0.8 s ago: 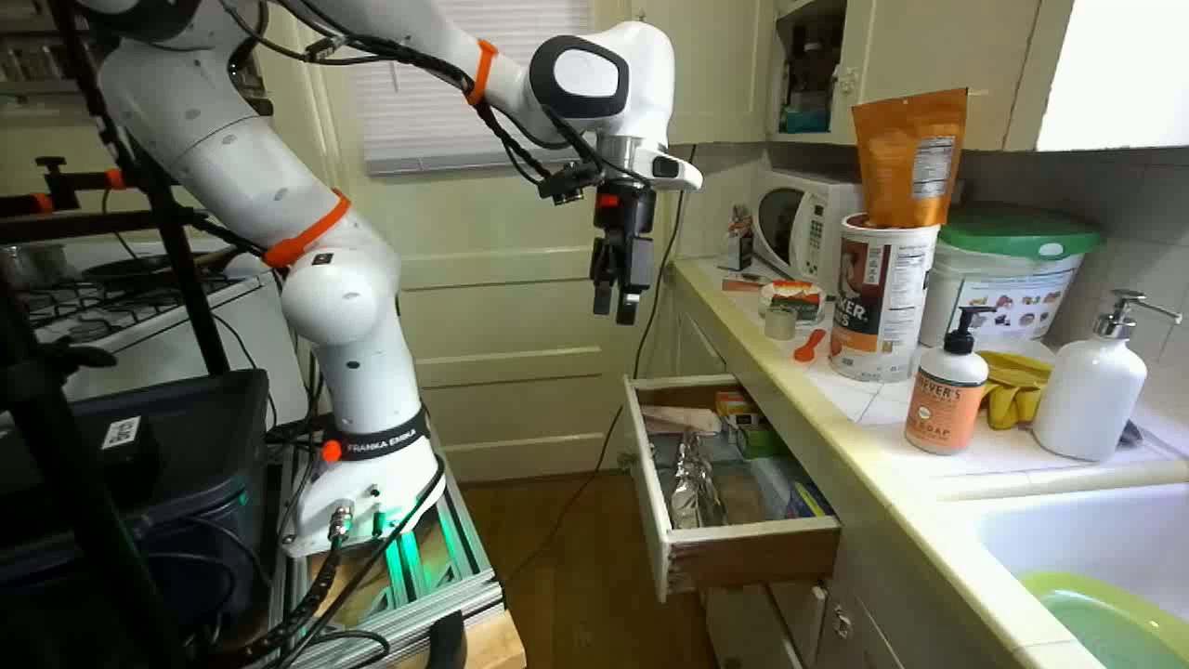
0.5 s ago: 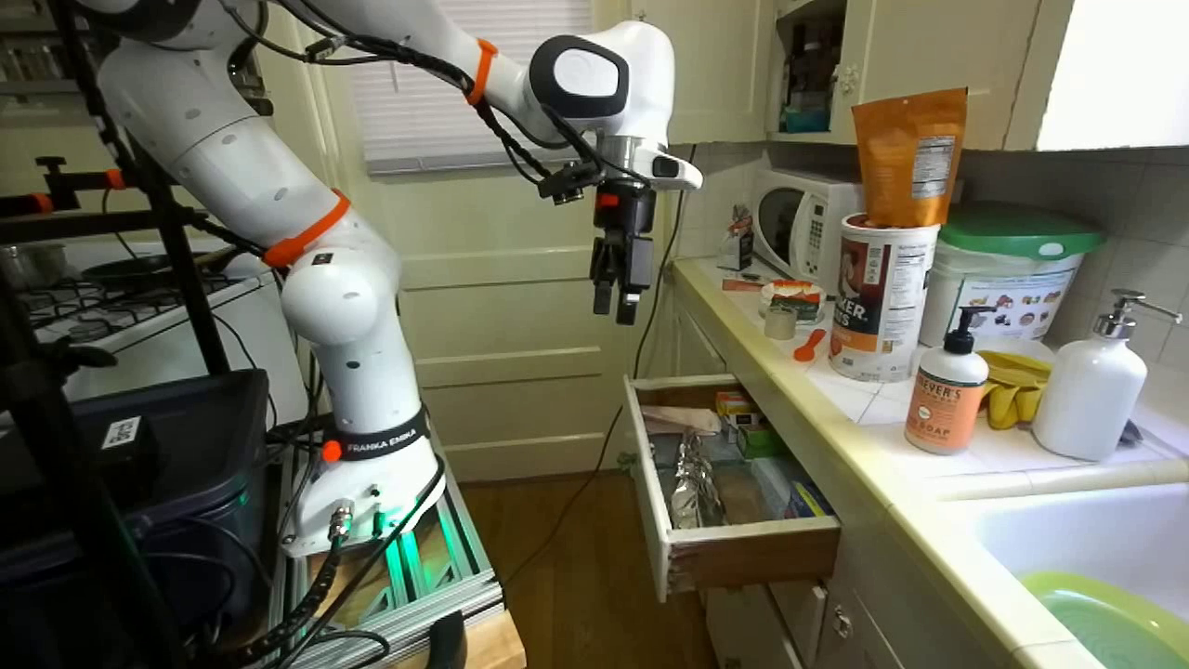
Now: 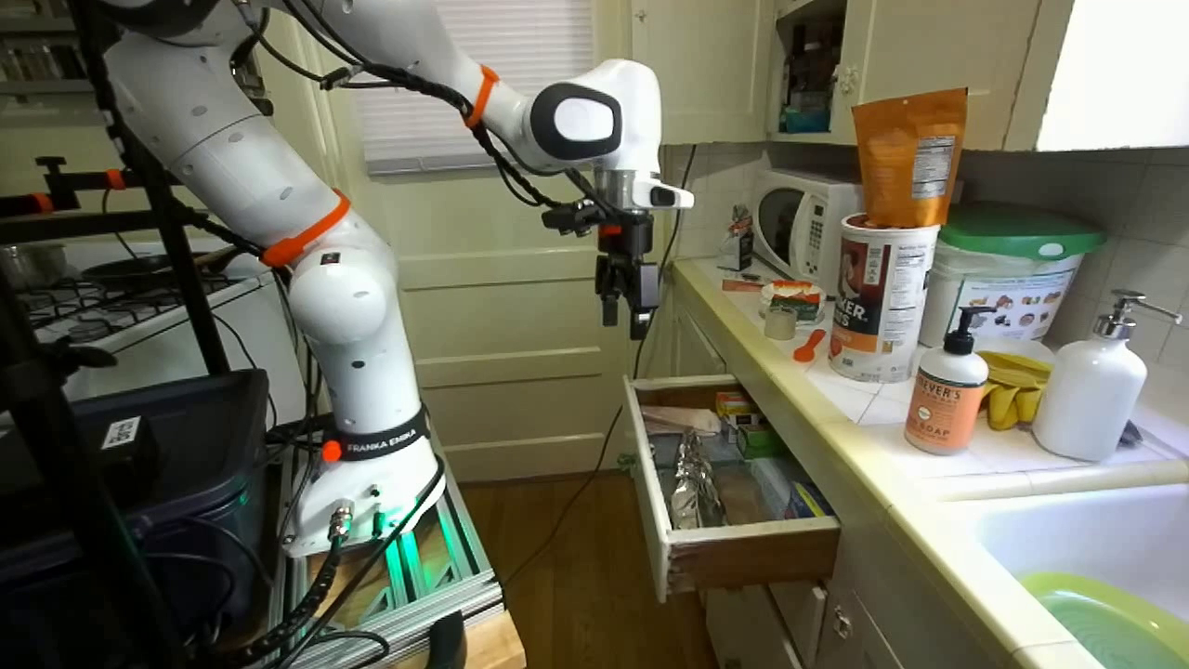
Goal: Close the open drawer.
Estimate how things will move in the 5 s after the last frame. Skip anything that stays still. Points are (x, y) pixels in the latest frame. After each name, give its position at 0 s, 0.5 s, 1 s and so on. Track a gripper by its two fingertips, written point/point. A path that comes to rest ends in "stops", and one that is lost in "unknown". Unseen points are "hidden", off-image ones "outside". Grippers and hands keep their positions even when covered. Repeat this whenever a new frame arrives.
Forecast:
white wooden drawer: (725, 479) (725, 479) (725, 479) (725, 479) (725, 479) (742, 479) (766, 478) (792, 476) (820, 475) (832, 474) (832, 474)
gripper: (639, 340)/(612, 328) (648, 391)/(626, 369) (654, 389)/(631, 368) (627, 426)/(611, 407) (631, 444)/(628, 439) (641, 451)/(641, 451) (675, 449)/(675, 449) (703, 448)/(702, 448) (757, 459)/(757, 459) (742, 480)/(742, 480) (700, 488)/(700, 487)

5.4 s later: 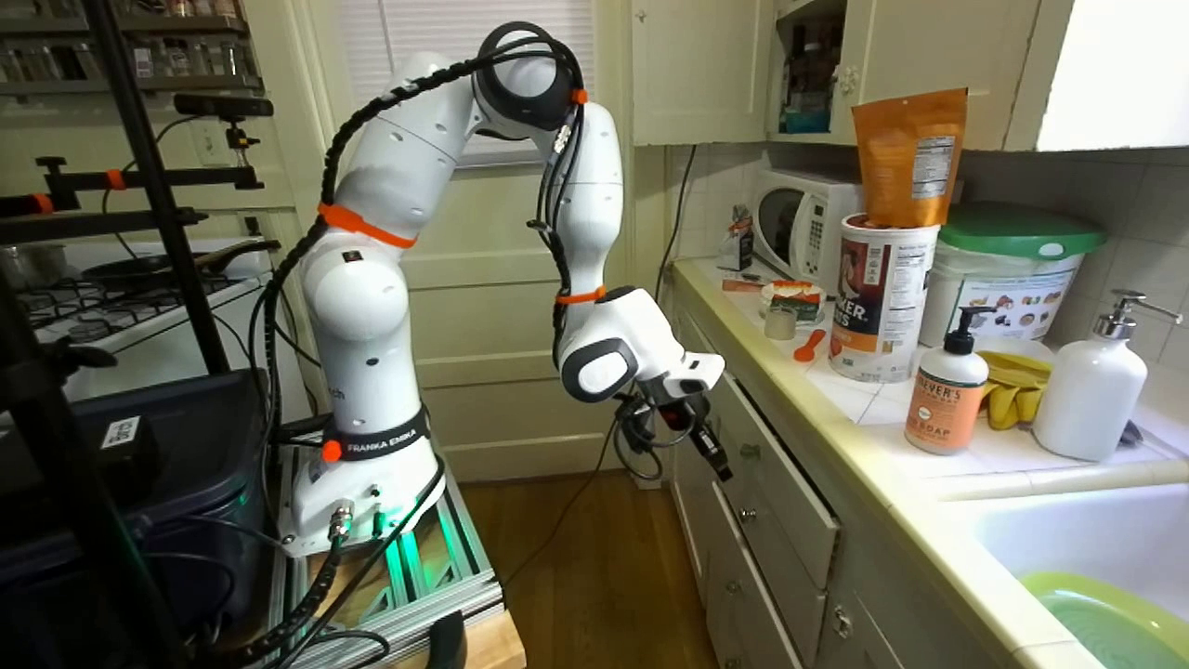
gripper: (727, 477)/(727, 477) (734, 474)/(734, 474) (761, 465)/(760, 465) (772, 467)/(771, 467) (774, 469)/(774, 469) (778, 476)/(778, 476) (778, 501)/(778, 501) (715, 482)/(710, 477) (688, 463)/(672, 441) (655, 429)/(631, 399) (663, 365)/(635, 342)

